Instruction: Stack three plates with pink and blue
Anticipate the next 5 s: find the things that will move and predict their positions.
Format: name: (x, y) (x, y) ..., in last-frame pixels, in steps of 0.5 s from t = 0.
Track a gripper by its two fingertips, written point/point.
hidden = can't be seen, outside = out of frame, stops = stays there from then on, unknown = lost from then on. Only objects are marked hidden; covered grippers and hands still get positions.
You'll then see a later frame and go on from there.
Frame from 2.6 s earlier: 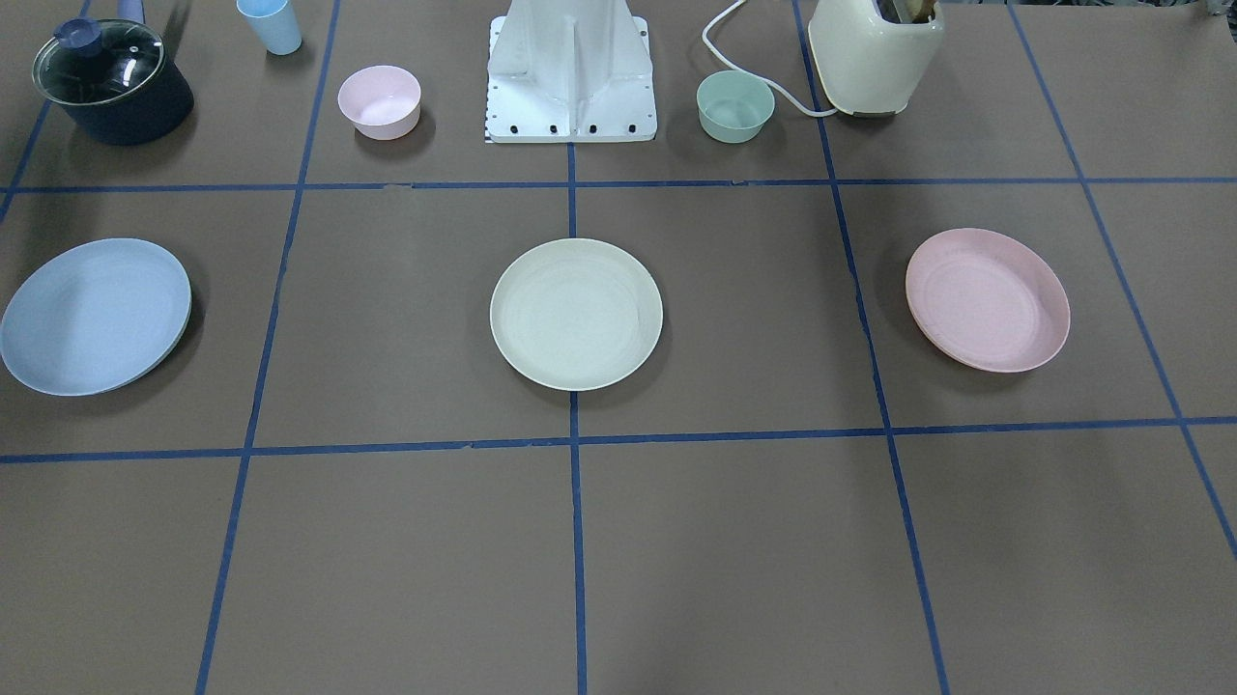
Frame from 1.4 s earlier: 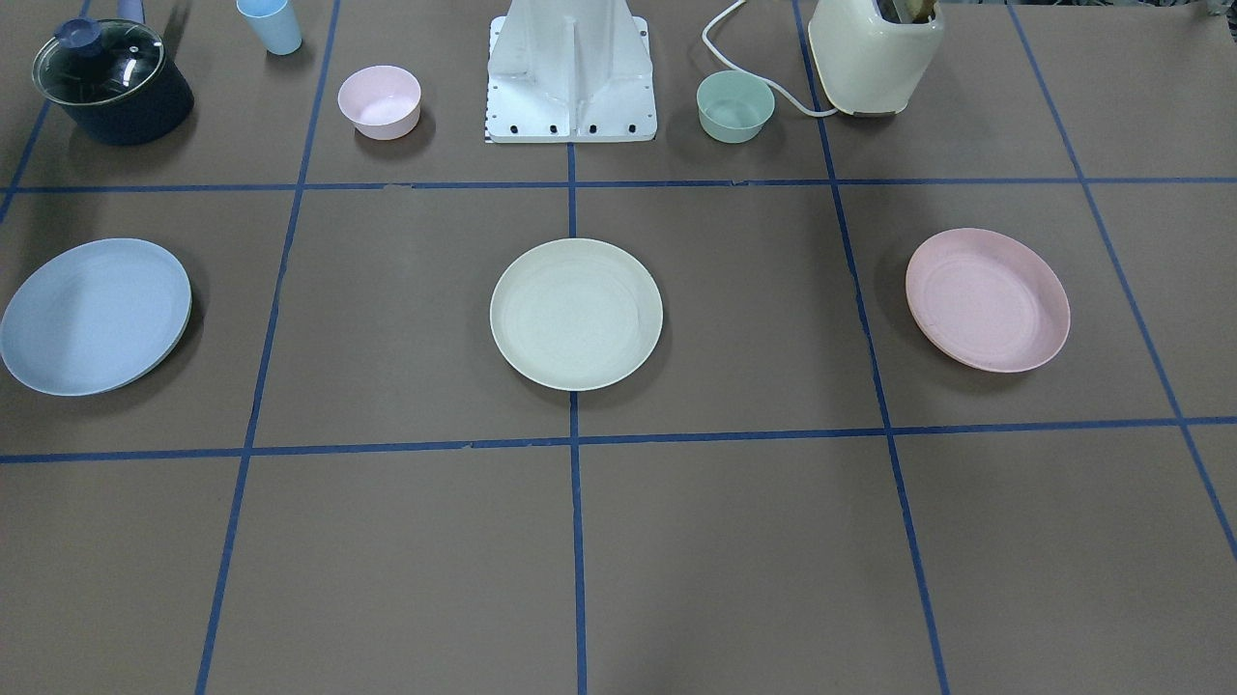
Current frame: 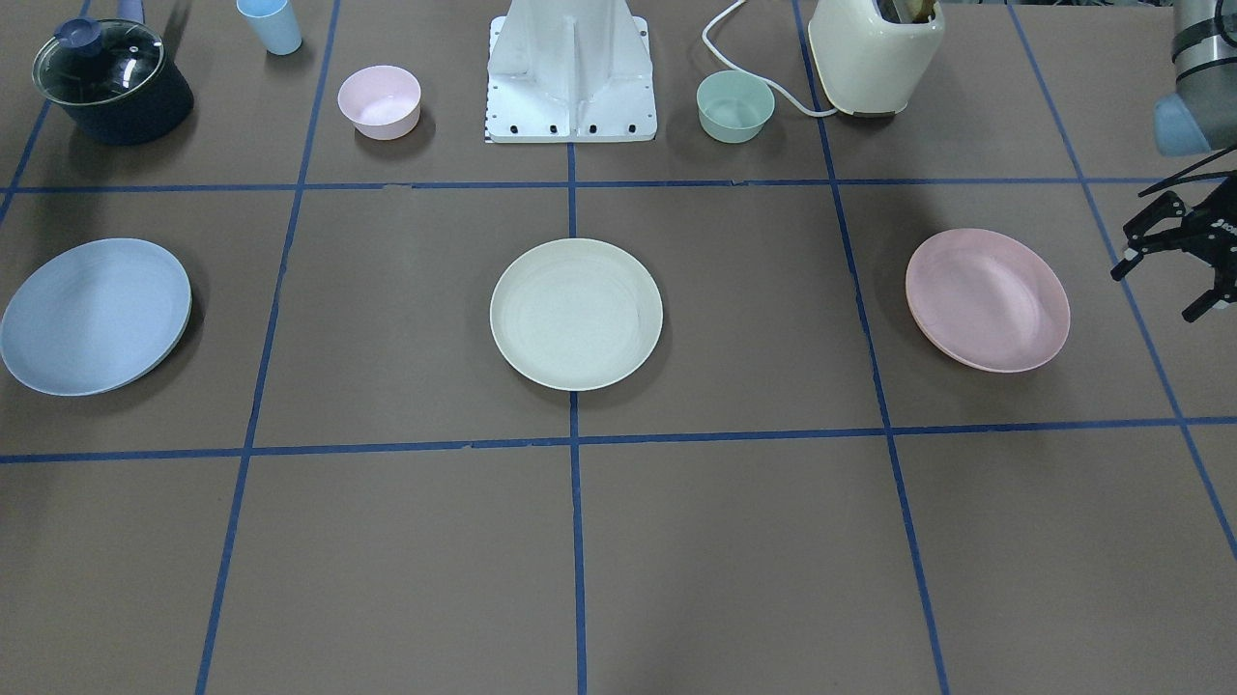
pink plate: (988, 299) (987, 299) (986, 299) (975, 298) (948, 295) (890, 290) (787, 283) (684, 275) (623, 282) (595, 299) (574, 311)
robot's left gripper: (1183, 318)/(1116, 280) (1112, 327)/(1050, 302) (1081, 335)/(1031, 319) (1056, 334)/(1035, 327) (1039, 329)/(1034, 327) (994, 311)/(991, 309) (922, 305)/(918, 303) (792, 306)/(789, 305) (686, 305)/(683, 304) (667, 319)/(664, 318) (665, 311)/(645, 304)

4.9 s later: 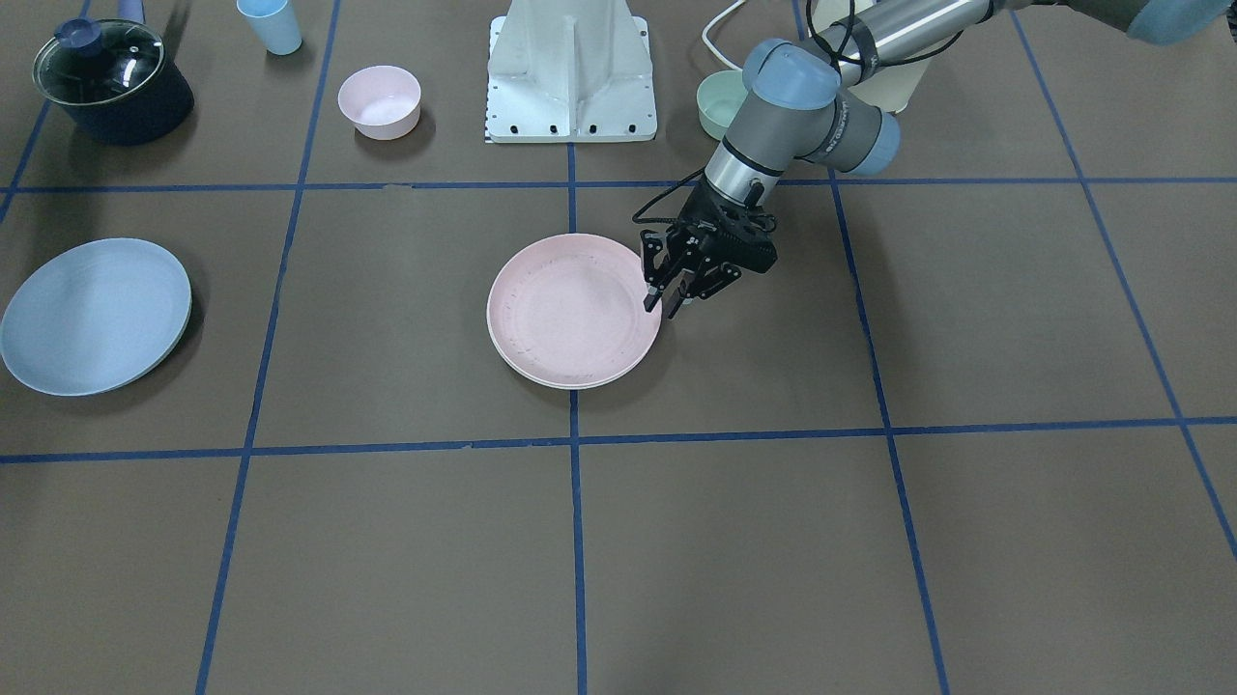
blue plate: (95, 317) (95, 317) (95, 317) (95, 317) (95, 317) (95, 317) (112, 323) (156, 331) (286, 324) (416, 316) (520, 310)
robot's left gripper: (661, 312)/(653, 309) (681, 306)/(632, 287) (761, 303)/(694, 269) (882, 309)/(810, 269) (899, 310)/(826, 270) stops
robot's right gripper: outside outside outside outside (14, 290)/outside (48, 306)/outside (45, 318)/(27, 318) (70, 336)/(65, 336) (139, 358)/(136, 358) (297, 328)/(294, 328) (458, 287)/(455, 286)

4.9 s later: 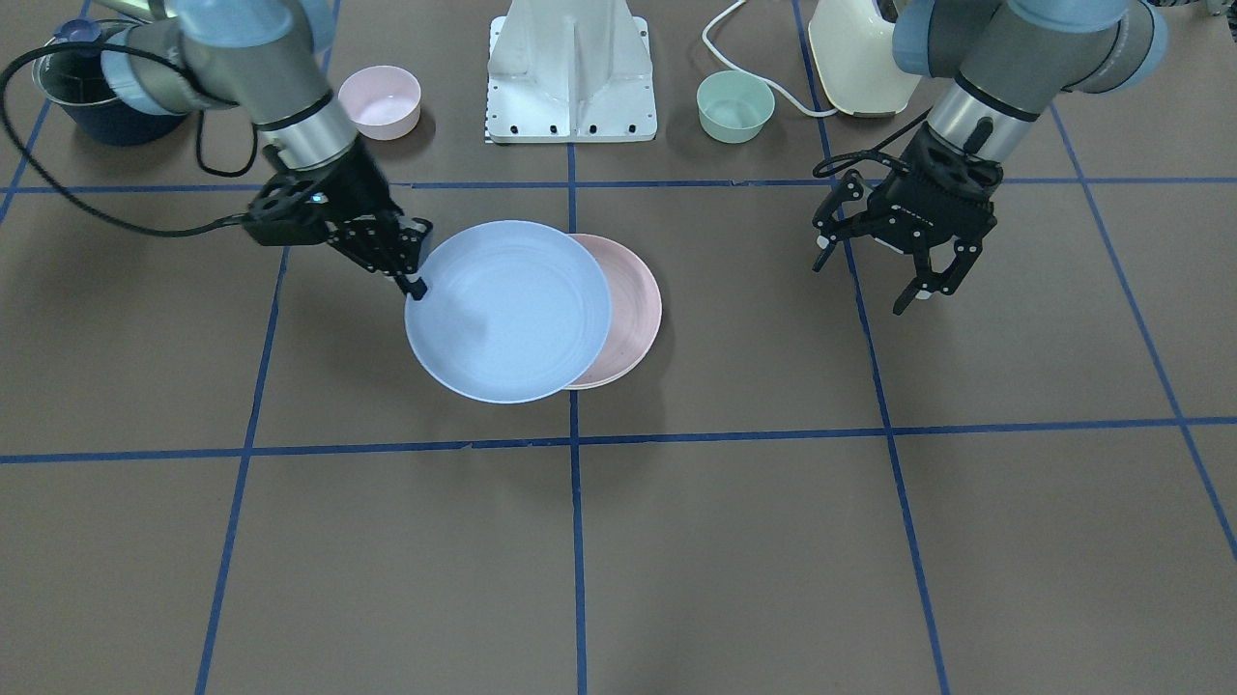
blue plate: (508, 311) (550, 308) (570, 308) stops
robot's left gripper: (893, 308)/(820, 269) (893, 309)/(820, 269) (894, 308)/(821, 269) (901, 310)/(827, 270) (999, 320)/(918, 278) outside/(1158, 272) outside outside outside stops
robot's right gripper: (423, 296)/(420, 296) (489, 275)/(486, 275) (510, 278)/(471, 275) (474, 304)/(406, 298) (229, 354)/(137, 356) outside outside outside stops

